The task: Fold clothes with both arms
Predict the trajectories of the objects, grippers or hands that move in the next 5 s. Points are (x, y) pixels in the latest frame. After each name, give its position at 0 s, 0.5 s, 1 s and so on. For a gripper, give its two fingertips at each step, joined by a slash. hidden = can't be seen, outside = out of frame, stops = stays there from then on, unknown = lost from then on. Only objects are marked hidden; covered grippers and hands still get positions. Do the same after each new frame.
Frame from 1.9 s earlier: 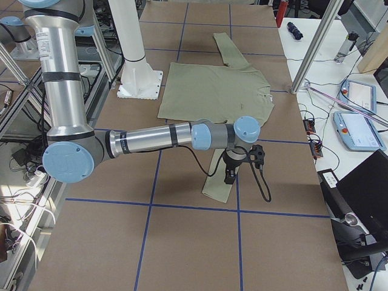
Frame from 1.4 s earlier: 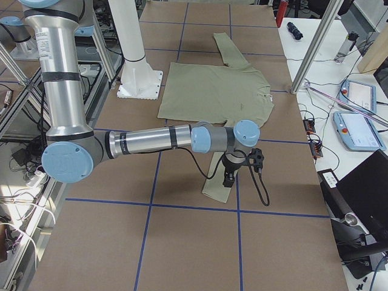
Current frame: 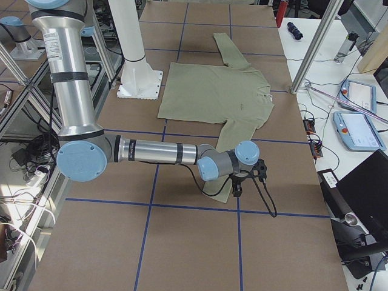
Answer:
olive green long-sleeve shirt: (219, 100) (219, 100) (219, 100) (219, 100) (219, 100) (219, 99) (219, 98) (219, 97) (219, 95) (218, 92) (217, 91)
robot's right gripper: (232, 174)/(234, 192) (230, 179)/(231, 197) (226, 187)/(227, 205) (223, 189)/(223, 206) (222, 192)/(222, 202) (224, 191)/(224, 194) (226, 181)/(226, 181) (231, 149)/(231, 150) (238, 106)/(238, 106) (235, 68)/(235, 68) (231, 62)/(231, 62)

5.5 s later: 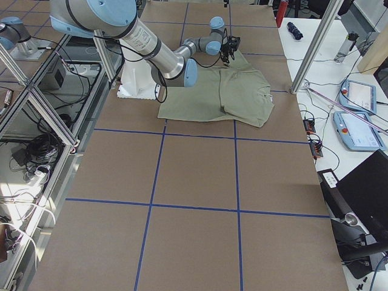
robot's left gripper: (227, 6)/(225, 9) (225, 24)/(225, 28) (224, 31)/(223, 34) (224, 34)/(224, 36) (224, 34)/(224, 37) (224, 36)/(224, 36) (230, 36)/(230, 36) (234, 58)/(234, 58) (227, 92)/(228, 92) (218, 84)/(223, 83) (207, 66)/(210, 65)
robot's right gripper: (231, 56)/(228, 63) (232, 60)/(227, 72) (230, 72)/(225, 84) (230, 73)/(225, 85) (230, 73)/(225, 85) (230, 72)/(225, 85) (231, 84)/(227, 97) (234, 109)/(232, 124) (233, 114)/(232, 130) (230, 112)/(228, 127) (208, 97)/(204, 110)

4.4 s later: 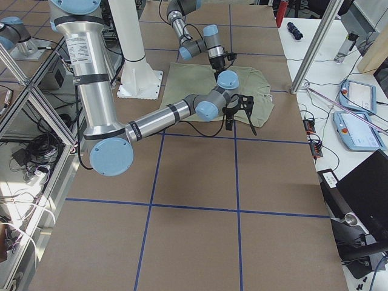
robot's left gripper: (222, 89)/(225, 89) (209, 68)/(212, 67) (205, 60)/(207, 59) (205, 59)/(208, 59) (205, 59)/(208, 59) (205, 59)/(208, 59) (205, 59)/(208, 59) (202, 59)/(205, 60) (186, 59)/(189, 61) (170, 63)/(173, 67) (169, 63)/(171, 67)
robot's right gripper: (231, 114)/(229, 129) (214, 100)/(210, 113) (187, 95)/(180, 107) (172, 101)/(164, 110) (167, 106)/(159, 114) (164, 111)/(155, 119) (162, 115)/(157, 120) (159, 116)/(159, 116) (159, 112)/(159, 112) stops

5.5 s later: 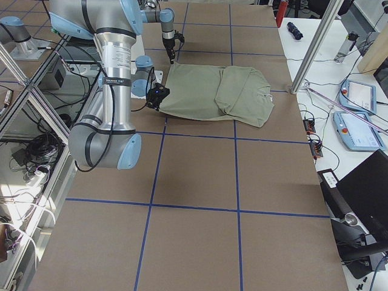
olive green long-sleeve shirt: (216, 93) (209, 90) (208, 87) (215, 88) (222, 90) (228, 91) stops
robot's left gripper: (172, 65)/(172, 65) (166, 55)/(166, 55) (160, 43)/(160, 43) (186, 42)/(186, 42) (219, 46)/(219, 46) (235, 55)/(235, 55) (241, 60)/(241, 60) (243, 60)/(243, 60) stops
robot's right gripper: (158, 110)/(158, 111) (157, 106)/(156, 106) (153, 97)/(153, 97) (180, 90)/(180, 90) (218, 96)/(217, 97) (241, 106)/(240, 107) (249, 114)/(248, 114) (252, 116)/(252, 116) (252, 105)/(249, 111) (229, 102)/(223, 111) (215, 110)/(207, 118)

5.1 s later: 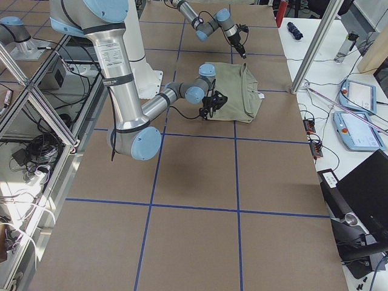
olive green long-sleeve shirt: (231, 92) (231, 92) (229, 93) (216, 96) (195, 101) (187, 104) (187, 104) (187, 104) (187, 104) (189, 102) (203, 96)
robot's left gripper: (243, 58)/(245, 59) (243, 57)/(245, 59) (243, 57)/(245, 59) (233, 54)/(235, 55) (214, 47)/(216, 47) (203, 53)/(206, 53) (194, 64)/(198, 66) (195, 69)/(198, 71) (196, 71)/(199, 73) (196, 72)/(198, 74) (209, 68)/(209, 68)
robot's right gripper: (214, 112)/(206, 119) (210, 115)/(204, 120) (203, 114)/(203, 114) (174, 106)/(174, 107) (139, 102)/(139, 103) (150, 100)/(142, 107) (180, 96)/(169, 105) (193, 99)/(183, 108) (194, 99)/(184, 109) (195, 99)/(184, 108) (196, 97)/(186, 106)

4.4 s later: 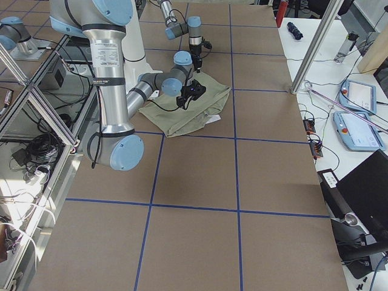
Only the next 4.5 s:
olive green long-sleeve shirt: (187, 104) (201, 98) (214, 92) (220, 89) (223, 88) stops
robot's left gripper: (196, 72)/(198, 74) (203, 70)/(203, 70) (238, 66)/(238, 66) (257, 66)/(258, 66) (246, 59)/(249, 60) (237, 53)/(240, 53) stops
robot's right gripper: (195, 99)/(184, 109) (196, 97)/(185, 106) (197, 96)/(187, 106) (201, 95)/(191, 105) (200, 89)/(192, 100) (190, 87)/(190, 98) (186, 91)/(191, 97) (184, 92)/(189, 97) (187, 93)/(189, 95) (190, 95)/(190, 95)

